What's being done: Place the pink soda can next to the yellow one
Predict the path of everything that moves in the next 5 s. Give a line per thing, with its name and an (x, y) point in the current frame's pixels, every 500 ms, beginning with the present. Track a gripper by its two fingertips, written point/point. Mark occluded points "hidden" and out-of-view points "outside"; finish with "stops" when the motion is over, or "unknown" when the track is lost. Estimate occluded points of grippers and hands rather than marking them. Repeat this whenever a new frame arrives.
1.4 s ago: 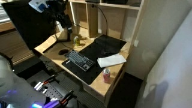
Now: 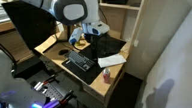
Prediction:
pink soda can: (107, 76) (107, 76) (107, 76) (107, 76) (107, 76) (107, 76) (107, 75) (105, 61) (101, 54) (86, 40) (76, 33)
gripper: (97, 61)/(96, 53) (99, 73)/(103, 64) (99, 74)/(104, 64) (101, 73)/(106, 64) (103, 75)/(108, 66) (105, 76)/(110, 68) (105, 77)/(110, 71) (105, 65)/(108, 59) (102, 55)/(105, 48) (84, 39)/(85, 32) (79, 36)/(80, 29)

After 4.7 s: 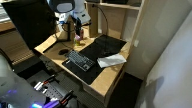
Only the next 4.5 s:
pink soda can: (79, 34) (70, 31) (50, 23) (50, 31) (56, 37) (59, 41) (63, 41) (65, 41) (67, 41) (69, 41)
gripper: (80, 35)/(81, 29) (70, 32)/(71, 25) (52, 23)/(52, 16) (51, 33)/(49, 28) (57, 36)/(55, 31) (60, 41)/(58, 37) (65, 40)/(63, 36) (66, 41)/(65, 37) (69, 41)/(67, 37) (71, 40)/(69, 37)

